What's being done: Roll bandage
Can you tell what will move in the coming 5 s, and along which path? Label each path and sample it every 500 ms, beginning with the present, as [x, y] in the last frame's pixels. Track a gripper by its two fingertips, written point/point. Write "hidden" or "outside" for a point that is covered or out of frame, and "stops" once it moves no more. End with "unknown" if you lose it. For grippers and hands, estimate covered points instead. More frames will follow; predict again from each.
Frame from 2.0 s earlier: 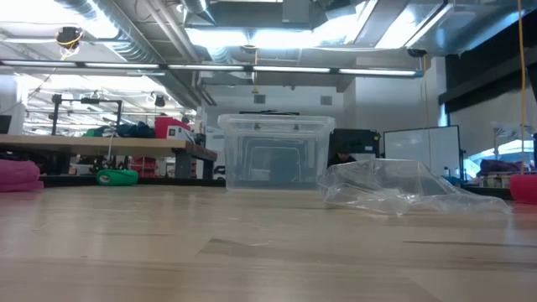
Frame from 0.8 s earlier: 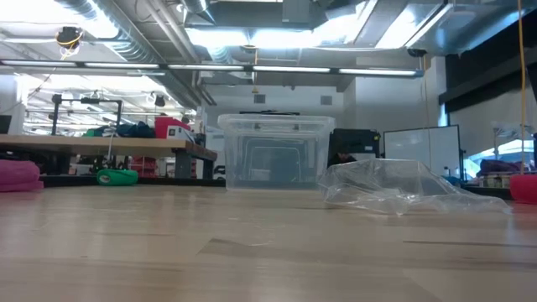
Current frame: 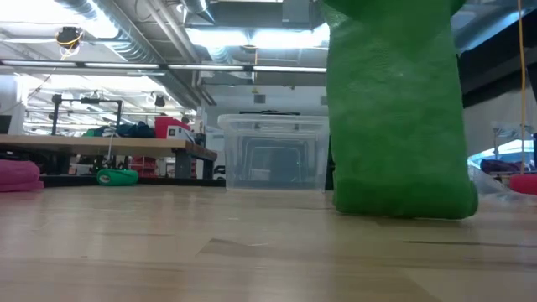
green bandage roll: [398, 109] [405, 126] [409, 168] [408, 176] [407, 185] [406, 185] [403, 181] [398, 174] [392, 168] [390, 122] [388, 79]
clear plastic bag: [445, 184] [447, 184] [449, 184] [449, 184] [449, 184] [449, 184] [451, 184] [455, 185] [458, 187] [456, 187] [452, 189]
robot's left gripper: outside [303, 52]/[311, 42] [288, 157]/[299, 158] [307, 196]/[319, 201] [314, 196]/[326, 201] [324, 191]/[336, 195] [325, 190]/[338, 193] [331, 186]/[344, 189] [336, 201]/[351, 204] [303, 74]/[314, 63] outside
robot's right gripper: outside [381, 29]/[372, 21] [415, 119]/[406, 109] [473, 119]/[453, 118] [490, 78]/[447, 75] [491, 150]/[457, 137] [469, 179]/[443, 159] [447, 180]/[426, 157] [422, 170]/[417, 163] [417, 81]/[416, 80] outside

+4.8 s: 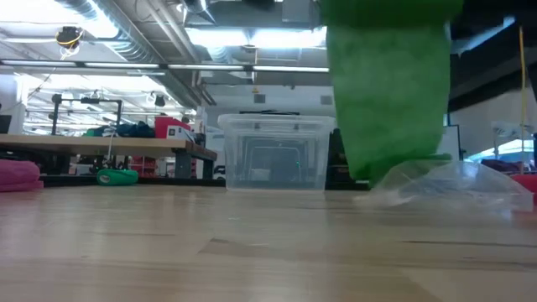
green bandage roll: [390, 80] [385, 77] [386, 72] [383, 73] [368, 80] [357, 71] [378, 40] [361, 59] [365, 61] [354, 58] [339, 53]
robot's left gripper: [271, 7]/outside outside outside outside outside outside outside outside outside outside outside

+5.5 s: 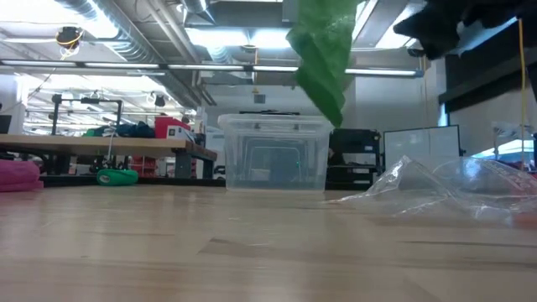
green bandage roll: [323, 49] [319, 50] [324, 52] [326, 51] [321, 56] [328, 62] [369, 61] [341, 62] [349, 61] [356, 57] hidden
robot's right gripper: outside/[400, 19] [327, 54]/[328, 55] [307, 42]/[311, 40] [315, 50]/[320, 45] [308, 65]/[313, 60] [304, 70]/[305, 70] outside/[448, 30] outside/[429, 23] [416, 11]/[391, 40] [371, 37]/[357, 56] [361, 53]/[354, 60]

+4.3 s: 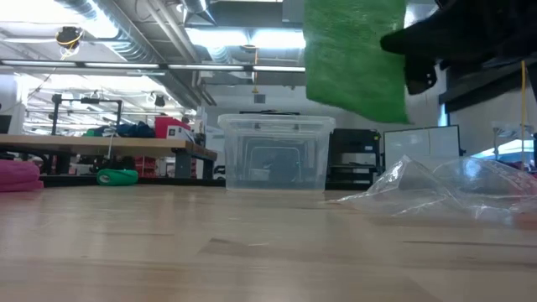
green bandage roll: [356, 57] hidden hidden hidden hidden [390, 3] hidden hidden hidden hidden hidden
robot's right gripper: [384, 36]/[366, 60] [366, 42]/[355, 58] [403, 32]/[402, 33] outside outside outside outside outside outside outside [362, 22]/[362, 22]

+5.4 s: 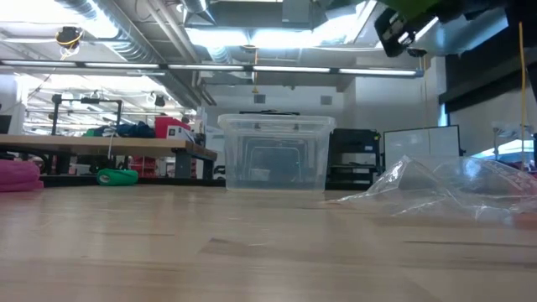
green bandage roll: [411, 6] [390, 5] [397, 6] [424, 8] [384, 16] [407, 9] [422, 4] hidden hidden hidden hidden

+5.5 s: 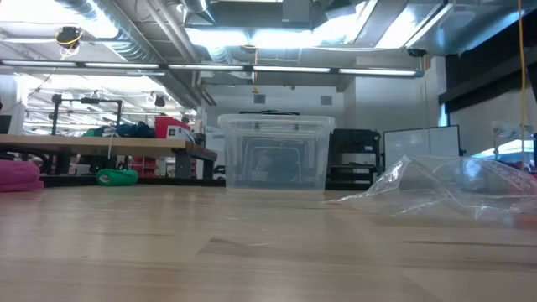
robot's right gripper: outside outside outside outside outside outside outside outside/[435, 1] outside/[399, 7] outside outside

